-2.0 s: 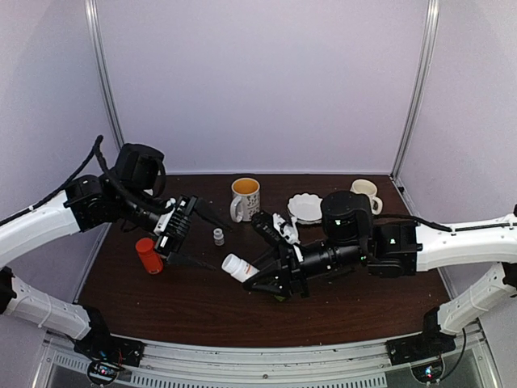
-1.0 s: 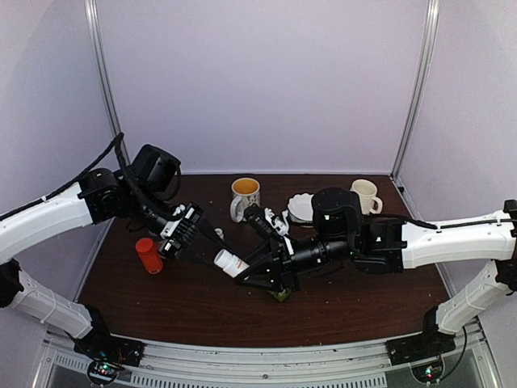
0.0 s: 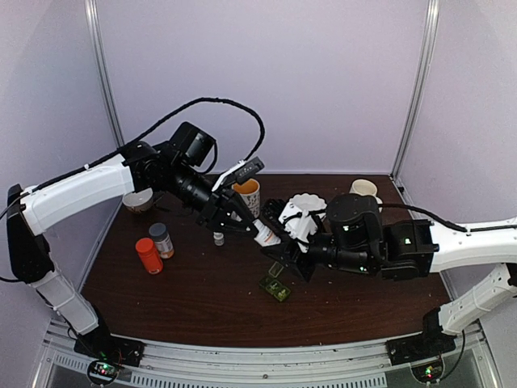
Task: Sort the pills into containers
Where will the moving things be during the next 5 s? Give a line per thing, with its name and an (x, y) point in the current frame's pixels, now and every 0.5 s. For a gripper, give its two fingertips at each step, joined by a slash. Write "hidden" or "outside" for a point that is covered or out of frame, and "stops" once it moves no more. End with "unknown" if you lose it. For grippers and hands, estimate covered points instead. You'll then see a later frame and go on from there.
white pill bottle: (267, 237) (270, 239) (269, 243) (261, 255) (242, 259) (238, 258) (238, 257) (255, 241) (271, 228) (279, 225) (279, 226)
white bottle cap: (258, 226) (260, 230) (258, 234) (249, 247) (230, 251) (225, 250) (227, 248) (245, 232) (261, 219) (268, 216) (268, 216)
robot's left gripper: (258, 230)/(257, 235) (263, 231)/(265, 235) (241, 218)/(234, 247) (229, 217)/(210, 269) (233, 230)/(215, 266) (231, 243)/(218, 266) (234, 243)/(225, 257) (252, 221)/(246, 231) (264, 213)/(264, 216) (270, 211)/(271, 210) (266, 209)/(270, 208)
robot's right gripper: (263, 249)/(270, 238) (270, 247)/(277, 235) (271, 250)/(278, 238) (262, 272)/(264, 259) (242, 274)/(244, 262) (238, 274)/(239, 263) (239, 273)/(240, 262) (254, 251)/(259, 239) (270, 238)/(277, 227) (277, 234)/(286, 223) (277, 239)/(285, 227)

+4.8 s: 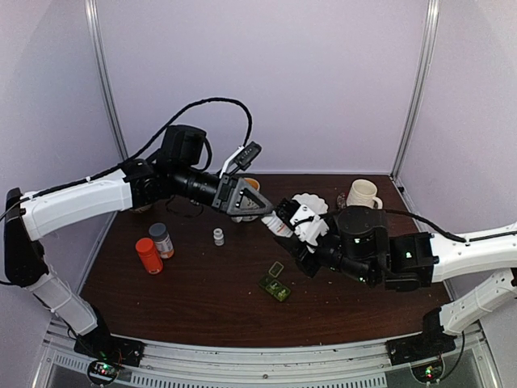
white pill bottle: (279, 226) (279, 226) (278, 222) (270, 228) (261, 235) (253, 241) (248, 243) (242, 246) (246, 241) (258, 231) (270, 222)
white bottle cap: (268, 217) (268, 216) (268, 212) (259, 219) (249, 226) (241, 232) (235, 235) (229, 237) (233, 233) (244, 222) (255, 211)
robot's left gripper: (268, 211)/(272, 209) (249, 201)/(253, 209) (218, 183)/(223, 206) (214, 178)/(215, 207) (225, 193)/(214, 244) (240, 208)/(226, 246) (235, 224)/(221, 254) (233, 230)/(223, 253) (232, 234)/(225, 248) (242, 218)/(236, 230) (255, 210)/(255, 211)
robot's right gripper: (277, 237)/(286, 226) (275, 240)/(283, 228) (274, 234)/(283, 224) (273, 236)/(280, 225) (269, 247)/(272, 236) (252, 260)/(253, 250) (245, 259)/(246, 249) (242, 263)/(243, 254) (240, 261)/(240, 252) (248, 248)/(251, 237) (269, 233)/(276, 220)

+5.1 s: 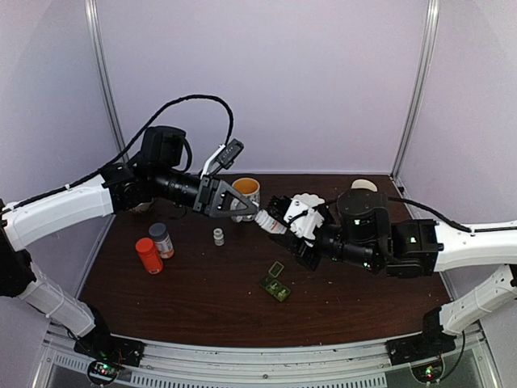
white pill bottle: (271, 224) (291, 228) (298, 229) (295, 232) (297, 232) (298, 233) (296, 235) (288, 235) (278, 235) stops
white bottle cap: (254, 210) (248, 214) (227, 257) (217, 270) stops
robot's left gripper: (255, 210)/(255, 210) (252, 211)/(254, 209) (223, 261)/(230, 263) (213, 268)/(221, 271) (214, 258)/(232, 264) (238, 240)/(245, 236) (241, 229)/(241, 224) (255, 219)/(259, 224) (266, 224)/(273, 226) (273, 230)/(277, 231) (274, 230)/(277, 230)
robot's right gripper: (272, 234)/(278, 221) (292, 238)/(300, 226) (293, 238)/(301, 228) (290, 244)/(298, 234) (289, 243)/(297, 233) (293, 244)/(301, 235) (294, 246)/(302, 236) (280, 246)/(288, 236) (272, 247)/(279, 237) stops

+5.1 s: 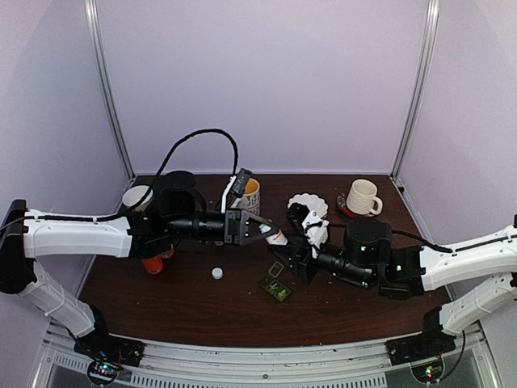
white pill bottle: (275, 236) (278, 235) (279, 234) (279, 234) (279, 234) (279, 235) (279, 237) (279, 251) (278, 267) (277, 277) (277, 281)
robot's left gripper: (274, 229)/(278, 229) (277, 229)/(280, 228) (278, 228)/(280, 227) (277, 229)/(280, 227) (278, 229)/(280, 227) (278, 228)/(280, 227) (271, 231)/(280, 228) (217, 211)/(233, 209) (203, 221)/(221, 220) (218, 231)/(235, 233) (230, 243)/(247, 247)
robot's right gripper: (270, 246)/(278, 235) (270, 244)/(283, 228) (273, 241)/(282, 230) (272, 243)/(283, 229) (271, 245)/(284, 228) (274, 242)/(281, 232) (274, 244)/(282, 234) (276, 261)/(283, 251) (274, 277)/(280, 269) (274, 288)/(279, 281) (275, 289)/(280, 283)

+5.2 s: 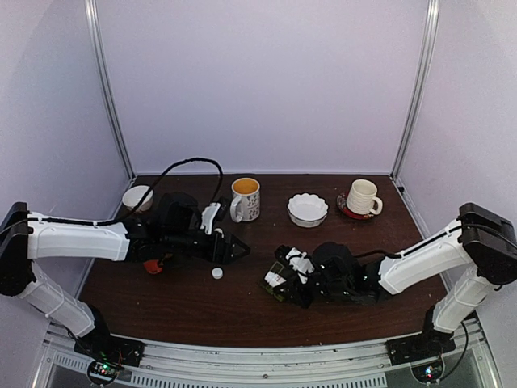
white pill bottle: (277, 281) (292, 261) (325, 220) (339, 219) (348, 219) (352, 221) (353, 223) (353, 223) (353, 224) (357, 226) (360, 229)
green pill organizer: (275, 285) (275, 285) (275, 285) (275, 285) (275, 285) (274, 286) (270, 285) (265, 281) (265, 280) (266, 287) (265, 289)
robot's left gripper: (232, 247)/(249, 251) (238, 261)/(258, 263) (255, 280)/(279, 269) (268, 283)/(290, 269) (262, 297)/(286, 283) (266, 300)/(287, 287) (265, 299)/(281, 290) (255, 285)/(269, 282) (260, 279)/(273, 282) (254, 278)/(262, 300) (249, 265)/(262, 289)
robot's right gripper: (276, 289)/(281, 282) (289, 268)/(294, 261) (319, 228)/(327, 221) (337, 228)/(345, 221) (342, 227)/(350, 220) (345, 231)/(353, 224) (347, 232)/(354, 224) (346, 232)/(354, 224) (345, 233)/(353, 225) (351, 234)/(359, 227) (354, 238)/(361, 231)

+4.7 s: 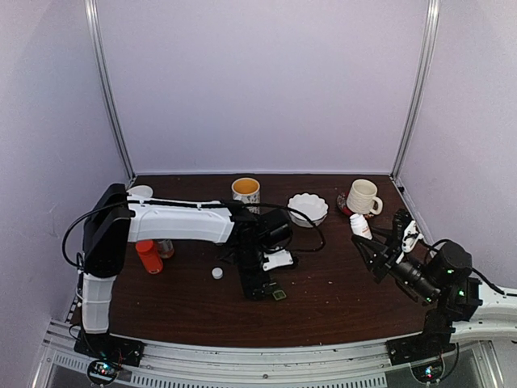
robot's left gripper: (253, 269)/(261, 298) (253, 274)/(259, 278) (259, 280)/(260, 280) (255, 278)/(262, 278) (254, 285)/(262, 284) (259, 291)/(265, 290) (253, 290)/(259, 289) (249, 284)/(257, 283) (240, 293)/(256, 293) (253, 300)/(268, 295) (263, 299)/(264, 299)

